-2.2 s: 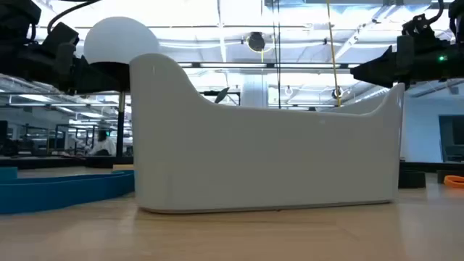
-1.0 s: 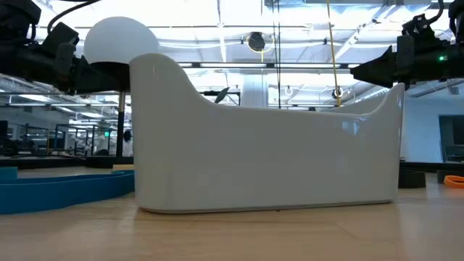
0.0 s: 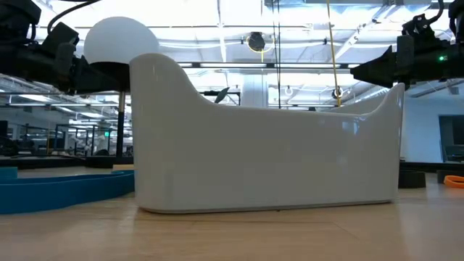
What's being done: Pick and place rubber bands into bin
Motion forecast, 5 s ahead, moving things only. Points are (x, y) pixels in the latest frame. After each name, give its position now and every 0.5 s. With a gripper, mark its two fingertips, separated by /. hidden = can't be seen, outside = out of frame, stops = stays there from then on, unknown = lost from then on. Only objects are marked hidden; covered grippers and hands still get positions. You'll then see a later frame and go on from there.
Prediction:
robot's right gripper: (351, 75)/(354, 79) (351, 74)/(354, 78) (351, 70)/(354, 79) (352, 71)/(355, 81) (351, 72)/(355, 80) (344, 60)/(348, 63) (309, 61)/(306, 62) (311, 121)/(304, 120) (322, 167)/(316, 164) (332, 178)/(327, 177) (330, 178)/(330, 178)

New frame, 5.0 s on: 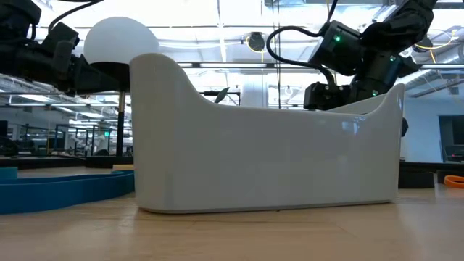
wide black rubber band: (401, 180) (368, 119) (312, 17) (288, 6) (269, 12) (281, 50) (279, 105) hidden hidden hidden hidden
robot's right gripper: (330, 178)/(330, 178) (296, 100)/(296, 100) outside outside outside outside (258, 84)/(258, 84) (265, 124)/(263, 123) (268, 123)/(261, 122) (269, 53)/(256, 58) outside

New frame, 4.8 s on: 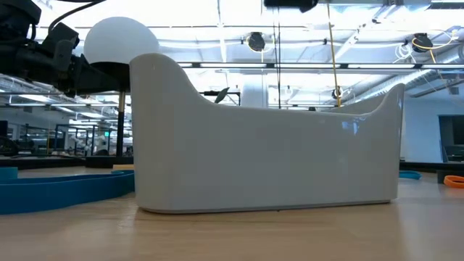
thin green rubber band: hidden hidden hidden hidden hidden hidden hidden (277, 62) (274, 54) (270, 43) (267, 32)
robot's right gripper: outside outside (289, 80)/(288, 81) (302, 151)/(298, 147) (307, 162)/(301, 158) (304, 172)/(300, 169) (303, 171)/(302, 171) (276, 80)/(276, 80) outside outside (274, 5)/(274, 5)

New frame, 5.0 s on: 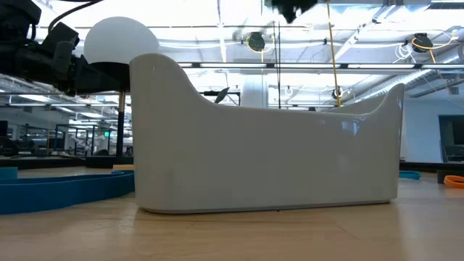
thin green rubber band: (267, 32) (275, 94) hidden hidden hidden hidden hidden hidden hidden hidden hidden
robot's left gripper: (119, 86)/(120, 84) (119, 87)/(120, 84) (119, 87)/(120, 84) (119, 87)/(120, 84) (119, 87)/(120, 84) (119, 87)/(120, 84) (119, 86)/(120, 84) (122, 56)/(121, 50) (138, 38)/(132, 32) (141, 80)/(129, 75) (143, 125)/(130, 122)
robot's right gripper: (274, 5)/(274, 5) (290, 80)/(290, 80) (307, 141)/(307, 141) (307, 139)/(304, 139) (303, 93)/(290, 100) outside (291, 28)/(291, 32) (292, 74)/(294, 77) (288, 87)/(291, 89) stops

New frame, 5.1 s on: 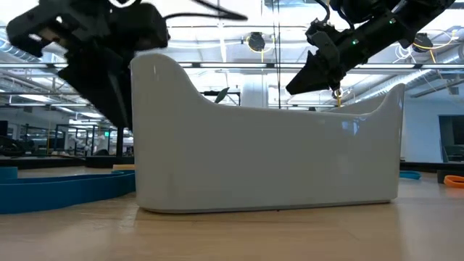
wide blue rubber band: (64, 191) (64, 190) (64, 188) (75, 162) (99, 76) (131, 13) (187, 37) (220, 63) (216, 89) (215, 96) (213, 100)
robot's left gripper: (141, 134)/(129, 132) (139, 171)/(130, 172) (133, 182)/(128, 183) (133, 158)/(133, 158) (151, 15)/(151, 15) outside outside (249, 31)/(249, 29) (233, 67)/(233, 66) (225, 84)/(224, 82) (226, 88)/(224, 82)

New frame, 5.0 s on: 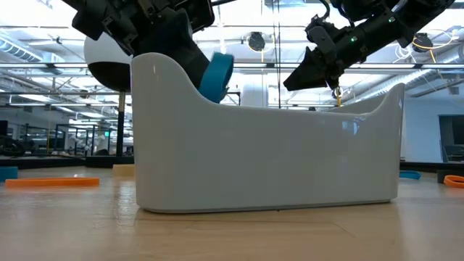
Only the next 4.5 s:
robot's left gripper: (226, 88)/(224, 82) (227, 88)/(226, 84) (228, 73)/(226, 69) (215, 3)/outside outside (107, 84)/(93, 71) (90, 148)/(72, 148) (79, 181)/(58, 186) (72, 190)/(59, 193) (71, 192)/(70, 192)
robot's right gripper: (284, 83)/(287, 87) (285, 83)/(287, 87) (287, 88)/(290, 91) (287, 88)/(290, 91) (287, 88)/(290, 91) (287, 88)/(290, 91) (288, 88)/(290, 91) (289, 91)/(291, 94) (299, 110)/(302, 113) (301, 110)/(304, 114)

